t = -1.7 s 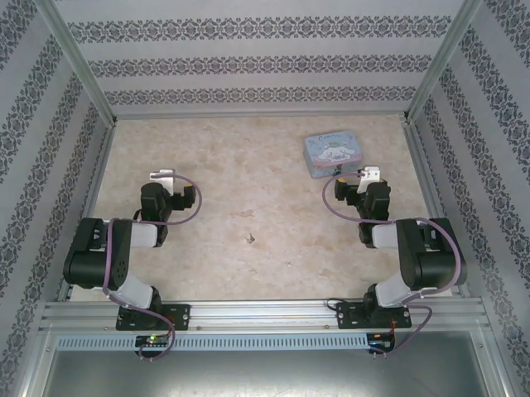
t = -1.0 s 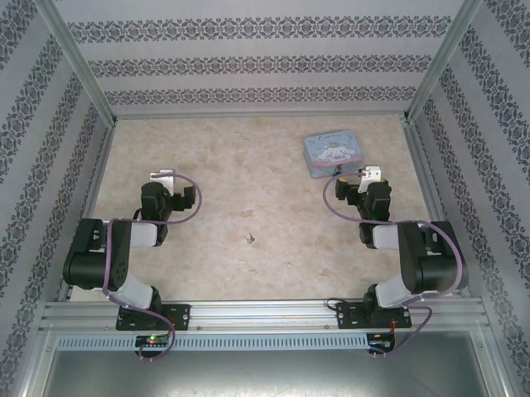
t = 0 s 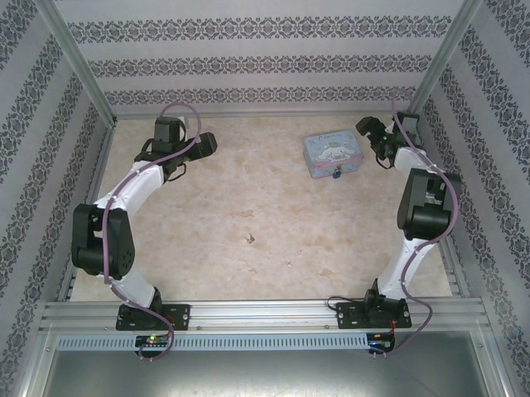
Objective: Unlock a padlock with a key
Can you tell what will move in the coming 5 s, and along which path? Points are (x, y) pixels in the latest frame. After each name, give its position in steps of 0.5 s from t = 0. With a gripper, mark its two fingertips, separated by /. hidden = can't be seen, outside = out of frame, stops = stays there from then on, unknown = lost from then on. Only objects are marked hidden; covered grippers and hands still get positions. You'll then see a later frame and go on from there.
light blue cartoon tin box: (333, 154) (316, 159) (288, 168) (260, 177) (259, 178) (261, 180) stops
small teal padlock: (337, 174) (320, 179) (291, 189) (262, 199) (261, 199) (262, 201) (264, 202) (264, 203) (264, 203) hidden hidden
robot's left gripper: (188, 148)/(213, 141) (216, 150)/(239, 143) (222, 165)/(244, 157) (226, 170)/(247, 161) (234, 175)/(255, 166) (238, 183)/(260, 175) (235, 172)/(257, 165) (227, 165)/(250, 159) (210, 179)/(233, 171) (203, 180)/(226, 171) (201, 183)/(224, 173)
robot's right gripper: (360, 125)/(373, 142) (334, 133)/(347, 146) (284, 161)/(299, 169) (279, 160)/(295, 169) (268, 166)/(283, 175) (273, 170)/(292, 182) (305, 160)/(335, 163) (313, 162)/(345, 162) (267, 203)/(286, 207) (254, 227)/(265, 231) (247, 233)/(259, 237)

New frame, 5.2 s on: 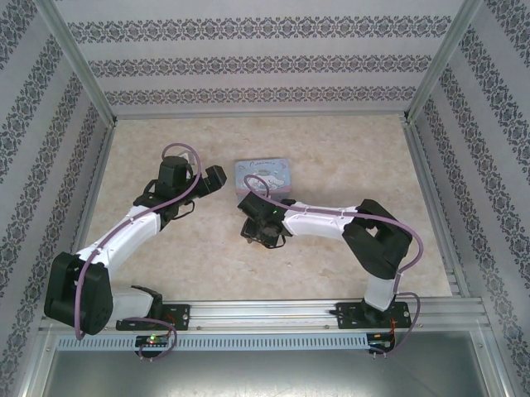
robot's left gripper: (200, 184)/(223, 174) (199, 184)/(222, 174) (201, 185)/(223, 174) (199, 189)/(220, 177) (199, 189)/(220, 177) (200, 191)/(221, 179) (206, 197)/(226, 183) (213, 200)/(232, 187) (214, 199)/(233, 185) (215, 195)/(233, 181) (215, 187)/(234, 173)
robot's right gripper: (246, 234)/(258, 238) (247, 236)/(256, 240) (248, 237)/(256, 240) (249, 238)/(255, 241) (248, 238)/(251, 239) (242, 240)/(242, 240) (251, 232)/(252, 233) (256, 232)/(256, 232) (247, 233)/(258, 237) (248, 235)/(261, 239) (246, 239)/(258, 243)

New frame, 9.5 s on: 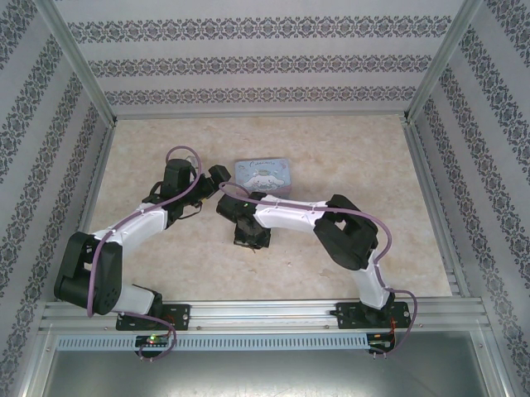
small silver keys on a ring: (252, 247) (255, 243) (259, 238) (261, 236) hidden hidden hidden hidden hidden hidden hidden
robot's left gripper: (211, 189)/(229, 174) (210, 188)/(228, 173) (210, 191)/(228, 177) (223, 194)/(239, 178) (241, 188)/(250, 178) (262, 195)/(270, 190) (268, 189)/(273, 185) (272, 189)/(276, 186) stops
robot's right gripper: (251, 245)/(252, 245) (250, 242)/(251, 242) (254, 236)/(255, 236) (265, 216)/(265, 216) (275, 194)/(276, 194) (277, 186)/(277, 187) (276, 182)/(277, 182) stops

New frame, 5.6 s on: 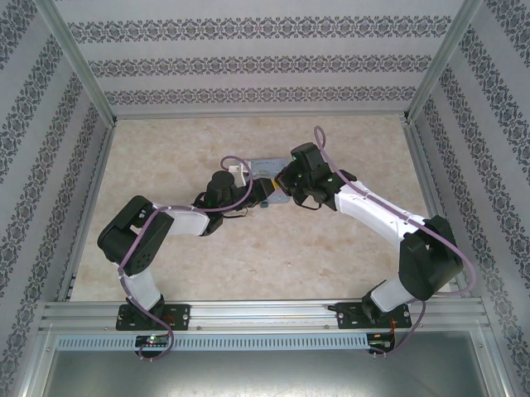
small silver keys on a ring: hidden (278, 183) (279, 183) (281, 183) (281, 183) (282, 183) (282, 181) (282, 179) (285, 180) (291, 183) (294, 184)
robot's left gripper: (275, 188)/(279, 185) (272, 183)/(276, 179) (274, 185)/(277, 182) (277, 185)/(280, 182) (280, 183)/(281, 181) (281, 183)/(281, 182) (281, 180)/(281, 180) (278, 177)/(278, 177) (285, 182)/(285, 182) (290, 187)/(290, 187) (291, 187)/(291, 187)
robot's right gripper: (277, 182)/(278, 182) (280, 179)/(281, 180) (280, 179)/(280, 180) (280, 179)/(281, 179) (280, 178)/(281, 179) (281, 176)/(282, 177) (282, 170)/(288, 180) (300, 185)/(308, 199) (303, 169)/(310, 177) (298, 167)/(302, 170) (294, 170)/(297, 173)

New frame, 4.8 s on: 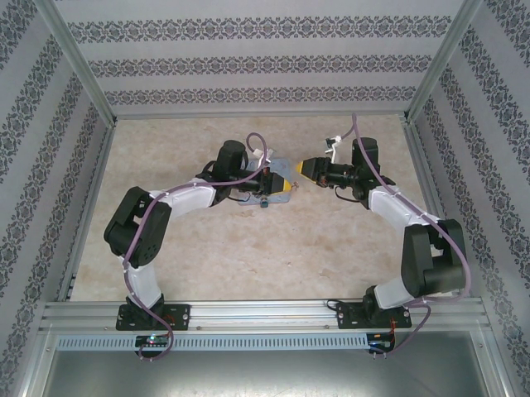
small silver keys on a ring: (294, 185) (295, 183) (296, 184) (297, 184) (298, 181) (296, 166) (297, 166) (298, 166) (299, 166) (300, 168) (299, 172)
robot's left gripper: (291, 188)/(291, 188) (292, 186)/(292, 186) (292, 186)/(292, 186) (292, 187)/(293, 187) (284, 178)/(290, 170) (292, 171)/(294, 157) (296, 165)/(296, 156) (298, 165)/(298, 155) (300, 163)/(299, 154) (299, 161)/(299, 158) (300, 160)/(300, 159)
robot's right gripper: (296, 168)/(299, 171) (293, 171)/(297, 174) (294, 176)/(295, 177) (295, 178)/(295, 178) (298, 176)/(299, 177) (298, 157)/(298, 157) (303, 158)/(304, 159) (304, 155)/(305, 156) stops

